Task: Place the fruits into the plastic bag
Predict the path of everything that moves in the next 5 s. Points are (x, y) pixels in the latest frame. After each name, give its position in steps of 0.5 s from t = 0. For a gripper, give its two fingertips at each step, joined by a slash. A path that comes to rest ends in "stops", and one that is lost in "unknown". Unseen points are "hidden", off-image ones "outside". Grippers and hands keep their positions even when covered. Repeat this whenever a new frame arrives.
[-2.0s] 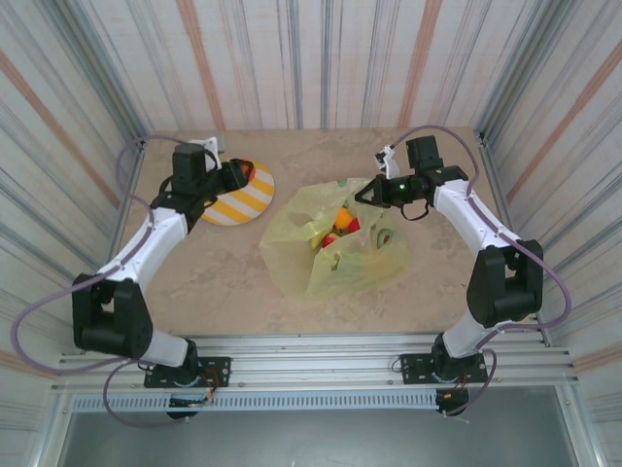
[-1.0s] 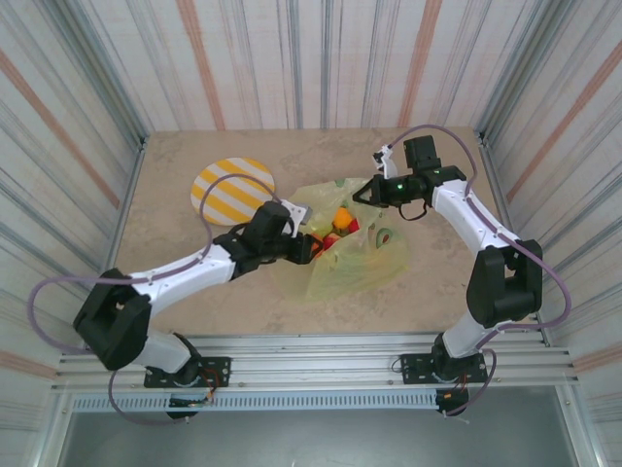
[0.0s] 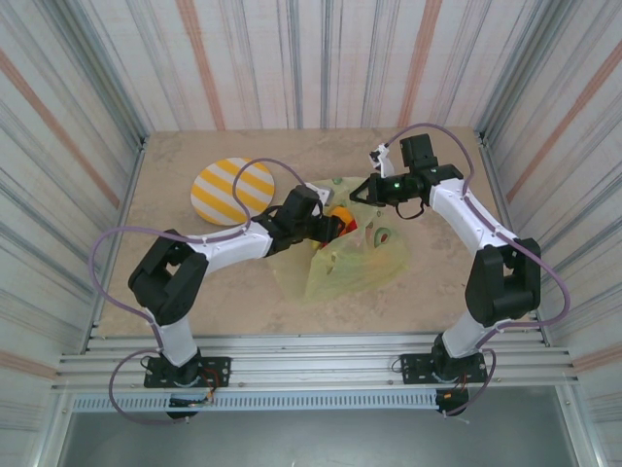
yellow-green plastic bag: (336, 240) (336, 240) (336, 241) (335, 241) (335, 242) (333, 243) (334, 243) (341, 235) (353, 215) (351, 208) (344, 217)
orange fruit: (334, 227) (331, 230) (333, 231) (333, 232) (332, 233) (332, 233) (332, 233) (336, 230) (352, 215) (364, 210) (362, 227)
yellow-orange mango: (340, 217) (340, 217) (340, 219) (340, 219) (341, 220) (341, 222) (340, 223) (338, 223) (343, 214) (353, 228) (348, 269)
dark red fruit: (353, 226) (353, 226) (353, 226) (353, 226) (353, 226) (353, 226) (353, 226) (355, 232) (354, 228) (354, 227) (365, 252)
red-yellow apple: (330, 244) (330, 244) (330, 244) (330, 244) (330, 244) (330, 244) (330, 244) (335, 245) (347, 237) (348, 231) (339, 239)
green fruit: (350, 263) (350, 263) (350, 263) (350, 263) (350, 263) (350, 263) (350, 263) (351, 262) (354, 251) (344, 243) (330, 253)
robot's left gripper: (322, 220)/(343, 225) (314, 220)/(338, 227) (304, 223)/(329, 230) (284, 222)/(309, 227) (267, 215)/(291, 221) (238, 240)/(261, 235) (273, 260)/(286, 257) (296, 244)/(296, 244) (322, 207)/(322, 207) (322, 187)/(322, 187) (319, 181)/(319, 181)
robot's right gripper: (351, 198)/(351, 198) (351, 198)/(351, 198) (350, 200)/(350, 200) (351, 200)/(351, 200) (351, 199)/(351, 199) (350, 201)/(350, 201) (347, 203)/(347, 203) (356, 197)/(356, 197) (394, 174)/(394, 174) (386, 183)/(386, 183) (379, 195)/(379, 195)

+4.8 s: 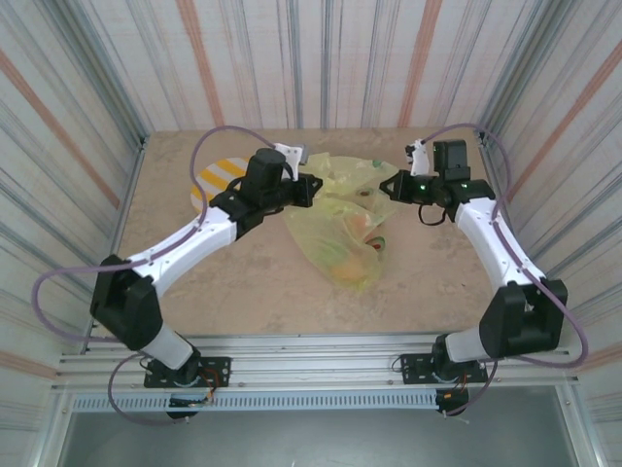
yellow-green plastic bag: (343, 217) (343, 213) (338, 200) (329, 204) (319, 206) stops
orange fruit: (357, 225) (364, 223) (352, 204) (356, 216) (358, 221) stops
yellow-orange mango: (350, 269) (345, 266) (337, 255) stops
dark red fruit: (365, 253) (361, 248) (348, 234) (345, 234) stops
red-yellow apple: (338, 239) (338, 236) (332, 226) (328, 225) stops
green fruit: (330, 253) (329, 250) (322, 238) (317, 239) (312, 241) stops
robot's left gripper: (320, 183)/(320, 183) (321, 179)/(321, 179) (308, 171)/(308, 171) (298, 172)/(312, 172) (268, 169)/(290, 168) (241, 176)/(270, 177) (182, 217)/(215, 207) (174, 231)/(206, 218) (173, 234)/(207, 225) (181, 229)/(215, 226) (186, 219)/(218, 217)
robot's right gripper: (381, 187)/(381, 187) (380, 190)/(380, 190) (380, 181)/(380, 181) (378, 176)/(386, 181) (385, 163)/(398, 170) (402, 154)/(417, 162) (409, 183)/(437, 193) (418, 209)/(451, 220) (420, 210)/(453, 219) (408, 219)/(442, 222) (411, 213)/(443, 216)

